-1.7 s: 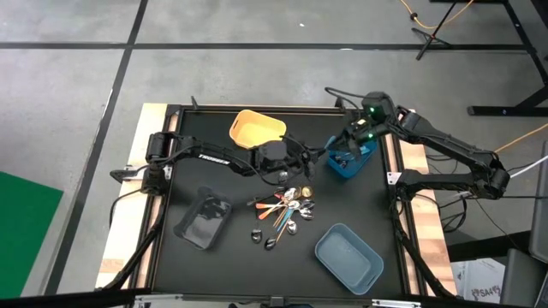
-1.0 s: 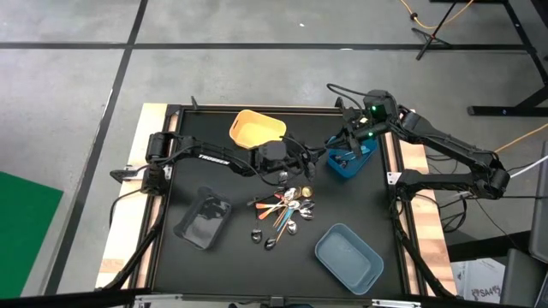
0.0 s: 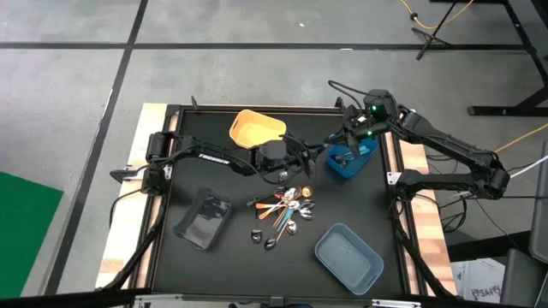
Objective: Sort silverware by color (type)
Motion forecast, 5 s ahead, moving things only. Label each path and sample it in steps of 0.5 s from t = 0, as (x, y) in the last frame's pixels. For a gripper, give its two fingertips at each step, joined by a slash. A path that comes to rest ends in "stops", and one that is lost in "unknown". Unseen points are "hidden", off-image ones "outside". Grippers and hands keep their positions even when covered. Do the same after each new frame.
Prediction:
blue-handled spoon: (321, 151) (330, 149) (340, 150) (351, 152) (360, 154) (359, 156) (359, 156) (356, 156) stops
left gripper: (323, 145)/(325, 150) (319, 148)/(326, 155) (317, 150)/(325, 157) (316, 151)/(322, 157) (315, 151)/(320, 157) (316, 155)/(321, 162) (311, 180)/(313, 187) (297, 192)/(297, 201) (285, 202)/(283, 212) stops
right gripper: (324, 139)/(325, 142) (335, 136)/(337, 138) (345, 136)/(348, 138) (356, 138)/(358, 141) (364, 141)/(366, 144) (361, 142)/(365, 145) (360, 140)/(366, 146) (362, 137)/(369, 144) (364, 133)/(370, 142) stops

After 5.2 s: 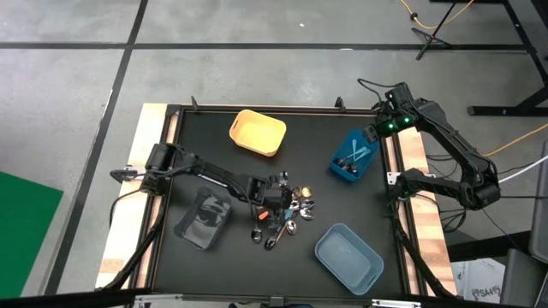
orange-handled spoon: (278, 205) (278, 205) (278, 205) (278, 205) (278, 205) (278, 204) (278, 202) (278, 167) (271, 135) (265, 127) (264, 134)
left gripper: (282, 202)/(280, 212) (280, 202)/(278, 211) (279, 202)/(278, 211) (279, 204)/(278, 210) (279, 204)/(278, 208) (279, 204)/(279, 207) (278, 200)/(278, 204) (278, 165)/(279, 169) (271, 133)/(272, 137) (265, 126)/(267, 129) (265, 133)/(266, 136)
right gripper: (362, 131)/(369, 141) (362, 131)/(369, 141) (362, 131)/(369, 141) (362, 131)/(369, 141) (362, 131)/(369, 141) (362, 131)/(369, 141) (362, 131)/(369, 141) (357, 135)/(364, 145) (341, 142)/(347, 149) (325, 152)/(328, 158) (317, 163)/(319, 169)

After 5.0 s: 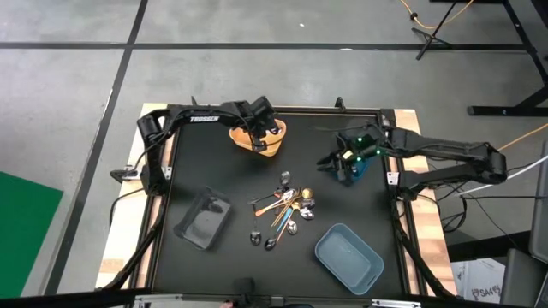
left gripper: (265, 133)/(266, 136) (265, 134)/(265, 139) (264, 134)/(265, 142) (265, 134)/(266, 144) (274, 158)/(273, 167) (276, 184)/(274, 194) (276, 197)/(273, 208) (278, 202)/(275, 212) stops
right gripper: (317, 163)/(319, 169) (306, 173)/(308, 180) (302, 176)/(305, 183) (300, 178)/(303, 185) (300, 178)/(303, 185) (300, 178)/(303, 185) (300, 178)/(303, 185) (309, 169)/(312, 176) (320, 163)/(322, 169) (329, 160)/(332, 166) (333, 159)/(335, 165)

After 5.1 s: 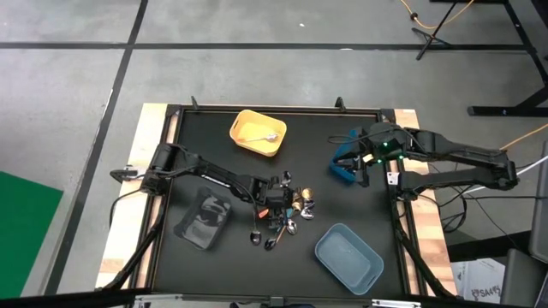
gold spoon: (287, 203) (288, 204) (288, 204) (290, 202) (292, 201) (293, 187) (280, 179) (240, 188) (210, 207) (202, 213) (204, 217)
left gripper: (282, 204)/(279, 214) (282, 206)/(281, 211) (280, 206)/(280, 210) (280, 205)/(280, 208) (281, 202)/(281, 206) (282, 189)/(282, 192) (266, 182)/(267, 186) (227, 193)/(229, 196) (200, 212)/(201, 215) (193, 219)/(196, 222) (197, 222)/(199, 225)

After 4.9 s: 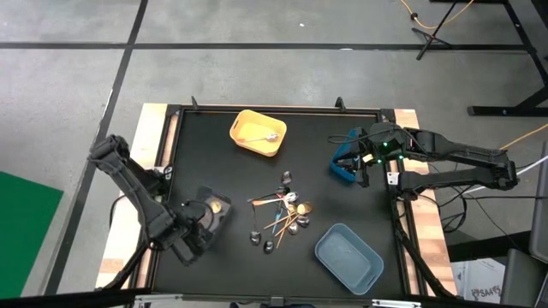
left gripper: (195, 222)/(198, 225) (203, 222)/(205, 224) (200, 217)/(206, 222) (203, 215)/(209, 221) (206, 213)/(212, 219) (218, 211)/(223, 217) (239, 208)/(242, 216) (254, 204)/(256, 213) (262, 198)/(264, 209) stops

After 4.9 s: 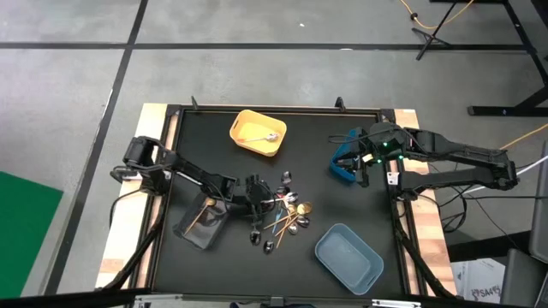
orange-handled spoon: (276, 200) (276, 200) (276, 200) (277, 199) (283, 192) (286, 175) (282, 148) (274, 128) (264, 119) (256, 125) (258, 131)
left gripper: (265, 197)/(266, 206) (266, 198)/(267, 205) (266, 199)/(267, 203) (267, 199)/(268, 203) (273, 194)/(274, 197) (276, 178)/(276, 181) (272, 151)/(273, 154) (263, 131)/(265, 135) (254, 122)/(255, 125) (247, 127)/(248, 131) (248, 133)/(250, 136)

